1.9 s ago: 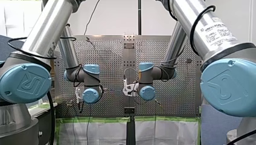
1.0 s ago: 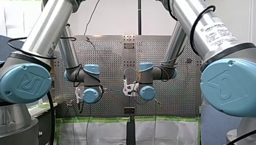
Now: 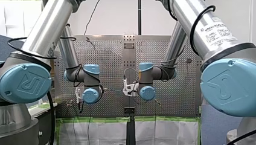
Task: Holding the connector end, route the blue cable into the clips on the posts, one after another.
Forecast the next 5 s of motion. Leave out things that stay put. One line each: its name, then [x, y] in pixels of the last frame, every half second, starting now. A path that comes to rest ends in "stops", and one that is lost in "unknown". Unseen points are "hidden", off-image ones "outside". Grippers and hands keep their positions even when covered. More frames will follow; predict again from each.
blue cable: [92, 98] [92, 98] [92, 98] [92, 98] [92, 98] [92, 98] [92, 98] [92, 98] [92, 98] [88, 103] [85, 107]
robot's left gripper: [101, 88] [101, 88] [101, 88] [101, 88] [101, 88] [101, 88] [101, 88] [101, 88] [101, 88] [96, 95] [95, 97]
robot's right gripper: [136, 86] [136, 86] [136, 86] [136, 86] [136, 86] [136, 86] [136, 86] [136, 86] [136, 86] [133, 90] [129, 99]

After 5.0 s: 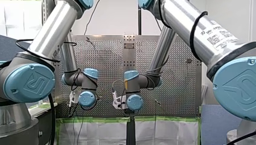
blue cable: [85, 107] [86, 101] [88, 95] [86, 89] [82, 85] [79, 81] [78, 78] [77, 75] [76, 73] [76, 71] [75, 70]
robot's left gripper: [95, 97] [98, 93] [97, 86] [95, 76] [90, 73] [83, 70] [83, 66] [83, 55] [84, 48] [83, 45] [83, 39]
robot's right gripper: [129, 99] [129, 93] [131, 80] [129, 66] [126, 65] [123, 66] [120, 59] [119, 52] [118, 48] [118, 42] [117, 40]

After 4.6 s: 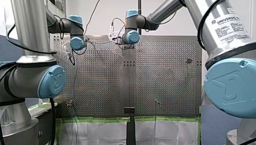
blue cable: [76, 70] [75, 69] [73, 69] [71, 69] [70, 68] [68, 68] [68, 68] [70, 69] [70, 69] [71, 69] [73, 69]
robot's left gripper: [84, 43] [82, 39] [80, 39] [79, 39] [76, 36] [78, 37] [79, 38] [80, 39] [80, 39] [82, 40] [82, 42]
robot's right gripper: [117, 41] [117, 39] [117, 38] [117, 37] [117, 37] [118, 37] [119, 38] [120, 37] [120, 37] [122, 37] [126, 38]

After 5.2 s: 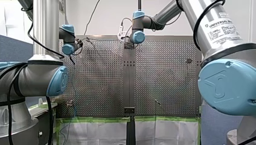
robot's right gripper: [127, 39] [129, 39] [130, 42] [135, 44] [132, 43] [126, 42] [122, 41] [117, 43] stops

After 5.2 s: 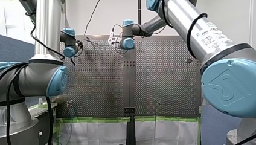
blue cable: [71, 73] [74, 73] [75, 73] [75, 73] [76, 73] [77, 72] [78, 72] stops
robot's left gripper: [82, 43] [83, 42] [83, 44] [83, 44] [81, 44] [82, 47] [81, 51] [78, 49] [82, 50] [80, 49] [81, 45]

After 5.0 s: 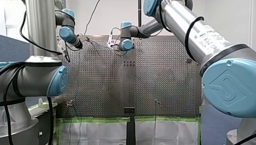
robot's left gripper: [81, 45] [81, 38] [84, 36] [85, 38] [86, 38] [86, 38] [87, 37] [89, 37] [91, 40] [93, 39] [100, 37]

